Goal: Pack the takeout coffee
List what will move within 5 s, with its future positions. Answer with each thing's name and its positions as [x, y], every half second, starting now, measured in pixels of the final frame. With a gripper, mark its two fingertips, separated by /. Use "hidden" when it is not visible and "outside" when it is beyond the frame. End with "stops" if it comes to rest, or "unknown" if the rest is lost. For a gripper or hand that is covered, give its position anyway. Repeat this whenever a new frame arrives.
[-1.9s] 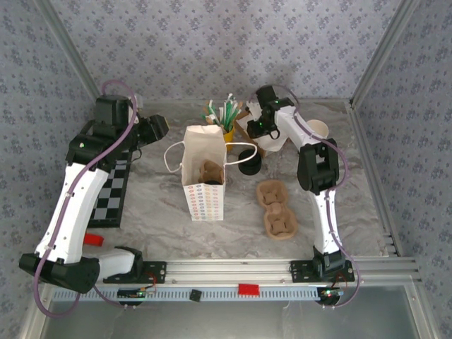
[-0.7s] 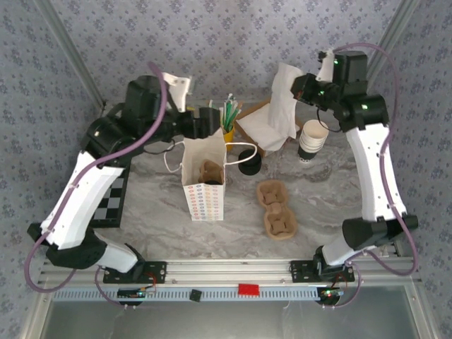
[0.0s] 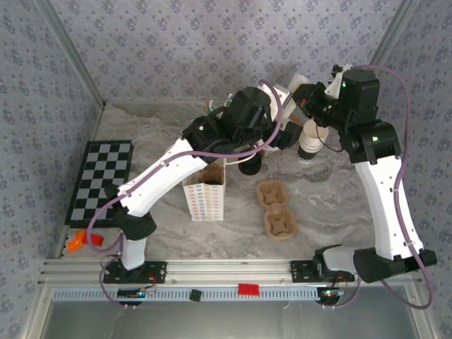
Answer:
white paper napkin: [291, 105] [294, 97] [284, 107] [262, 118] [249, 127] [243, 131] [246, 133] [240, 134] [226, 135] [212, 135] [201, 138]
robot's left gripper: [269, 112]/[295, 126] [276, 118]/[284, 122] [262, 109]/[263, 109] [242, 104]/[242, 104] [241, 111]/[241, 112] [241, 116]/[241, 116] [238, 117]/[239, 117] [210, 96]/[227, 109] [142, 130]/[165, 131] [157, 161]/[174, 156] [166, 164]/[178, 160]
robot's right gripper: [294, 92]/[294, 92] [300, 89]/[300, 89] [311, 92]/[317, 99] [291, 111]/[304, 108] [249, 144]/[264, 114] [246, 136]/[260, 103] [244, 123]/[246, 117] [256, 109]/[256, 108] [240, 101]/[241, 100] [211, 116]/[211, 116] [209, 132]/[209, 132]

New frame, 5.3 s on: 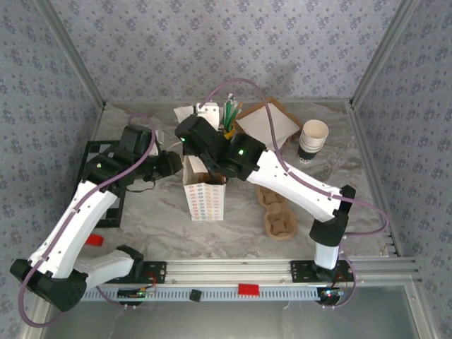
white paper napkin: [194, 140] [196, 140] [202, 153] [203, 161] [204, 164] [203, 164] [203, 165] [204, 168] stops
robot's left gripper: [170, 166]/[178, 163] [174, 167]/[177, 166] [174, 167]/[176, 166] [173, 166]/[177, 165] [172, 162]/[176, 161] [169, 159]/[177, 156] [172, 152]/[181, 149] [166, 145]/[178, 142] [153, 143]/[167, 139] stops
robot's right gripper: [197, 132]/[197, 132] [199, 131]/[200, 131] [198, 139]/[209, 139] [204, 131]/[221, 130] [197, 138]/[202, 137] [197, 136]/[205, 134] [261, 113]/[275, 113] [260, 132]/[274, 130] [248, 140]/[259, 135] [248, 138]/[255, 134] [247, 135]/[252, 132]

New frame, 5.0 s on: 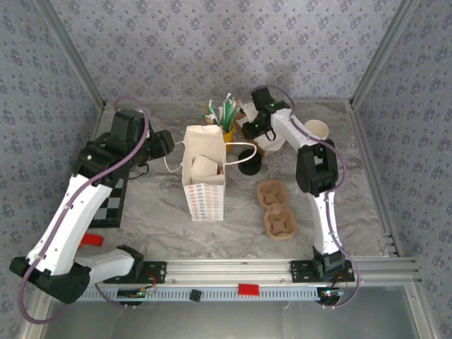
white paper napkin: [269, 127] [271, 123] [272, 119] [274, 114] [287, 113] [298, 111] [295, 108] [270, 102] [242, 109] [235, 129] [235, 138]
robot's left gripper: [152, 144]/[167, 139] [152, 144]/[167, 140] [154, 145]/[168, 140] [154, 134]/[170, 129] [221, 117]/[243, 122] [273, 129]/[296, 141] [285, 127]/[288, 128] [255, 104]/[256, 104] [225, 99]/[225, 99] [221, 120]/[221, 120] [223, 128]/[223, 128]
robot's right gripper: [247, 135]/[252, 133] [251, 134]/[251, 134] [260, 116]/[260, 116] [276, 98]/[276, 98] [302, 84]/[302, 84] [307, 93]/[307, 93] [309, 93]/[309, 93] [300, 102]/[308, 105] [269, 115]/[283, 106] [239, 152]/[246, 125] [243, 155]/[249, 123]

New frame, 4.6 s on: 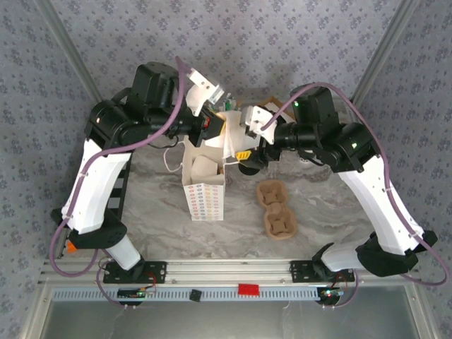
white paper napkin: [234, 133] [236, 139] [235, 139] [239, 127] [235, 108] [216, 123] [200, 141] [197, 144] [199, 153] [205, 157] [207, 160]
robot's left gripper: [223, 123]/[223, 124] [223, 128]/[223, 128] [227, 132]/[227, 133] [210, 117]/[221, 128] [141, 128]/[163, 130] [162, 164]/[177, 160] [171, 168]/[181, 164] [175, 167]/[181, 165] [174, 167]/[181, 164] [171, 165]/[178, 162] [169, 164]/[177, 161]
robot's right gripper: [237, 153]/[243, 124] [246, 153]/[253, 121] [235, 141]/[238, 123] [241, 119]/[241, 119] [244, 96]/[245, 96] [217, 117]/[218, 117] [207, 142]/[207, 142] [193, 134]/[193, 134] [201, 146]/[211, 146] [203, 133]/[221, 131] [203, 139]/[208, 138]

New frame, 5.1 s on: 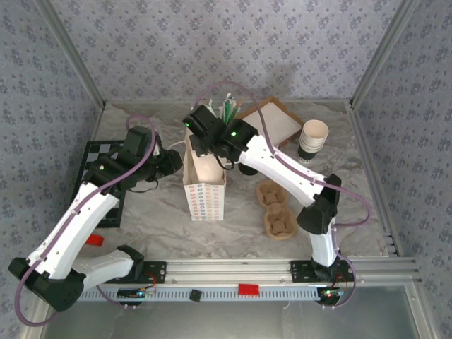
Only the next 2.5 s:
robot's left gripper: [169, 164]/[177, 161] [169, 163]/[178, 160] [170, 163]/[178, 159] [145, 155]/[160, 148] [97, 190]/[122, 178] [119, 172]/[144, 167]
robot's right gripper: [202, 141]/[207, 139] [206, 150]/[207, 150] [198, 133]/[204, 131] [245, 114]/[266, 112] [325, 173]/[352, 182] [308, 165]/[332, 169]

